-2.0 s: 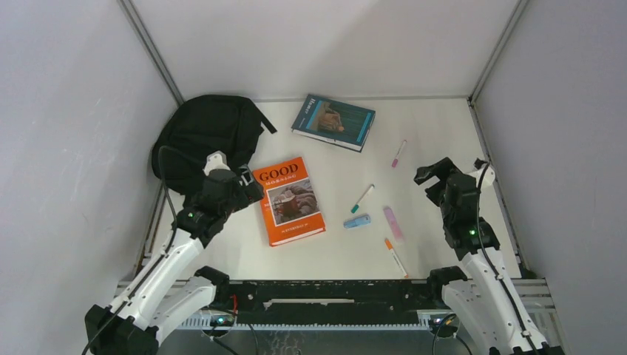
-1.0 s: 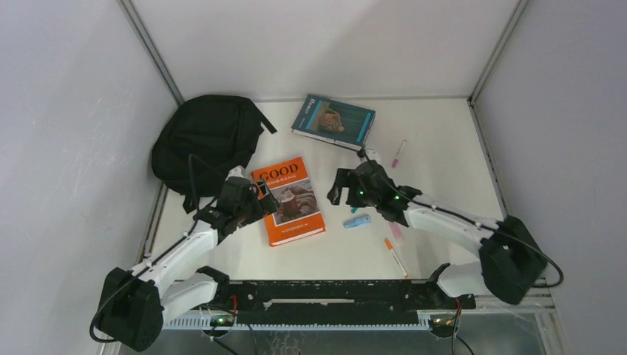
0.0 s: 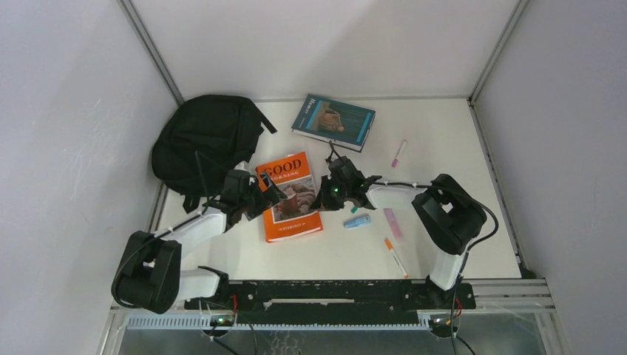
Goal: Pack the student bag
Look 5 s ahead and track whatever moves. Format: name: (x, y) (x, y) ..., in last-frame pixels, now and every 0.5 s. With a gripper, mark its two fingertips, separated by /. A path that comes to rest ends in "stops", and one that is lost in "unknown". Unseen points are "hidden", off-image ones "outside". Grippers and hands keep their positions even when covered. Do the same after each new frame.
orange Good Morning book: (289, 196) (288, 190) (293, 178) (293, 177) (289, 182) (286, 182) (275, 171) (270, 165) (270, 162) (267, 161) (325, 146)
robot's left gripper: (267, 209)/(286, 197) (257, 203)/(278, 191) (248, 202)/(268, 189) (262, 201)/(278, 190) (272, 194)/(283, 184) (274, 189)/(276, 187) (266, 186)/(268, 185) (262, 173)/(263, 171) (263, 170)/(263, 168) (260, 173)/(262, 168) (223, 182)/(243, 166)
robot's right gripper: (312, 209)/(312, 209) (314, 201)/(314, 201) (321, 188)/(321, 188) (323, 189)/(323, 189) (319, 193)/(319, 193) (317, 196)/(317, 196) (326, 191)/(340, 197) (314, 189)/(318, 199) (300, 183)/(301, 195) (294, 177)/(294, 181) (345, 167)/(347, 169)

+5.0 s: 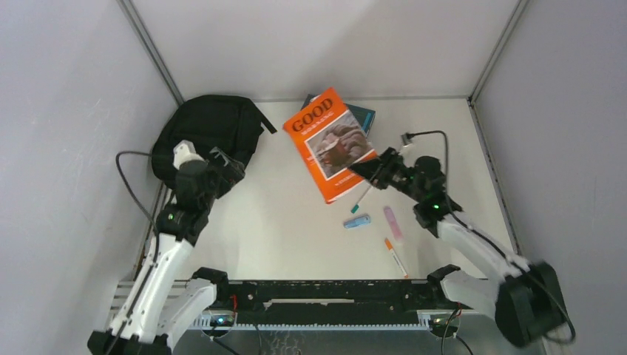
orange Good Morning book: (331, 144) (380, 152) (380, 161) (380, 163) (379, 164) (378, 165) (377, 165) (377, 166) (370, 167) (358, 170) (307, 194)
black backpack: (207, 145) (207, 145) (207, 145) (231, 159) (246, 166) (245, 166) (247, 167) (249, 169) (251, 171) (252, 173) (250, 177)
robot's left gripper: (220, 182)/(241, 165) (203, 165)/(231, 161) (225, 171)/(225, 171) (273, 167)/(273, 166) (254, 153)/(267, 147) (245, 196)/(257, 189) (272, 199)/(292, 199) (267, 205)/(284, 208) (268, 182)/(268, 182) (255, 164)/(255, 164) (244, 149)/(244, 149)
robot's right gripper: (349, 166)/(351, 168) (390, 176)/(393, 178) (392, 182)/(395, 184) (391, 183)/(395, 185) (391, 184)/(394, 186) (390, 184)/(394, 186) (388, 184)/(392, 186) (389, 184)/(392, 186) (389, 185)/(392, 187) (384, 186)/(387, 188) (326, 209)/(328, 211)

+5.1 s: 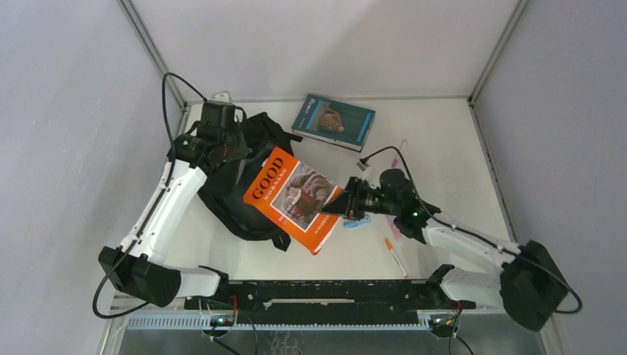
orange Good Morning book: (295, 200) (275, 193) (262, 175) (246, 170) (244, 181) (247, 182) (251, 182) hidden hidden hidden hidden
robot's left gripper: (244, 148)/(244, 148) (240, 149)/(240, 149) (252, 162)/(252, 162) (257, 162)/(257, 162) (254, 159)/(254, 159) (248, 156)/(248, 156) (250, 165)/(250, 165) (240, 176)/(265, 169) (249, 167)/(275, 164) (256, 171)/(281, 167) (284, 173)/(308, 173)
robot's right gripper: (320, 211)/(323, 212) (295, 199)/(298, 202) (274, 177)/(277, 180) (250, 175)/(253, 178) (251, 185)/(267, 196) (253, 193)/(272, 201) (286, 165)/(306, 167) (355, 144)/(372, 157) (349, 129)/(363, 141) (357, 135)/(357, 135) (370, 142)/(370, 142)

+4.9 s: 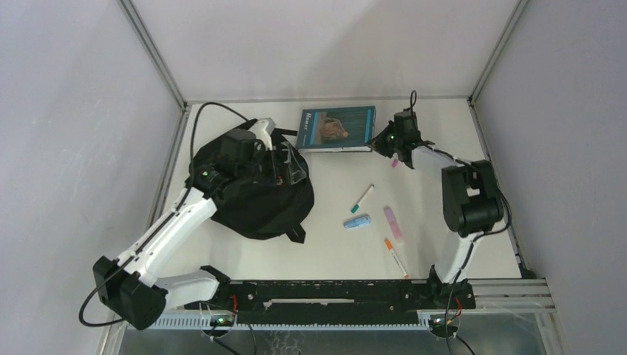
teal Humor book: (336, 129) (343, 139) (341, 146) (340, 146) (346, 144) (339, 118) (332, 114) (327, 129) (327, 137) (328, 138) (339, 131)
robot's left gripper: (279, 173)/(304, 173) (301, 159)/(324, 166) (315, 157)/(338, 175) (327, 162)/(347, 179) (326, 158)/(335, 164) (325, 154)/(326, 155) (314, 117)/(315, 118) (313, 141)/(314, 140) (317, 151)/(318, 150) (315, 154)/(316, 153) (288, 151)/(303, 141)
robot's right gripper: (369, 144)/(369, 144) (378, 144)/(378, 144) (378, 145)/(378, 145) (375, 147)/(375, 147) (374, 149)/(374, 149) (382, 128)/(397, 141) (386, 147)/(408, 151) (339, 186)/(363, 169) (328, 173)/(349, 159) (339, 161)/(339, 161) (351, 156)/(351, 156)

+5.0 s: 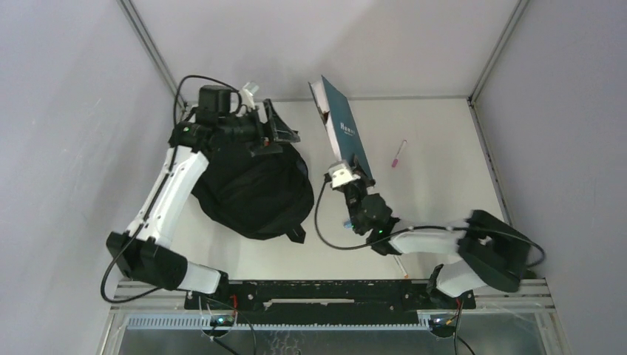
teal Humor book: (341, 130) (372, 128) (375, 150) (376, 152) (374, 154) (373, 156) (370, 157) (364, 160) (320, 187) (280, 197) (269, 174)
robot's left gripper: (284, 149)/(300, 139) (253, 166)/(280, 165) (269, 187)/(295, 199) (271, 195)/(292, 206) (280, 198)/(299, 207) (276, 199)/(288, 204) (274, 196)/(279, 198) (267, 176)/(267, 176) (255, 141)/(255, 141) (262, 139)/(262, 139) (265, 145)/(265, 145)
robot's right gripper: (352, 155)/(352, 155) (381, 149)/(381, 149) (386, 164)/(386, 164) (389, 166)/(389, 166) (387, 167)/(387, 167) (387, 169)/(387, 169) (387, 169)/(387, 169) (379, 172)/(379, 172) (338, 202)/(338, 202) (300, 205)/(300, 205) (282, 180)/(282, 180)

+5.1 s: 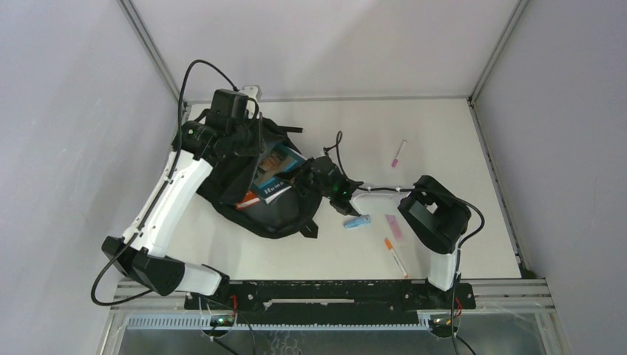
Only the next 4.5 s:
teal Humor book: (266, 167) (248, 160) (253, 171) (258, 173) (261, 174) hidden hidden hidden hidden hidden
black backpack: (257, 177) (256, 177) (258, 180) (258, 180) (260, 181) (265, 182) (270, 181) (276, 179) (280, 178) (282, 179)
robot's left gripper: (265, 147)/(265, 147) (266, 148)/(266, 148) (266, 147)/(266, 147) (263, 146)/(263, 146) (271, 154)/(271, 154) (298, 173)/(308, 174) (272, 160)/(287, 160) (241, 199)/(256, 194) (280, 195)/(294, 192) (287, 170)/(304, 171)
robot's right gripper: (278, 177)/(278, 177) (253, 159)/(263, 169) (260, 176)/(279, 187) (272, 195)/(293, 201) (335, 172)/(356, 181) (390, 188)/(411, 202) (384, 207)/(405, 219) (375, 211)/(397, 222) stops

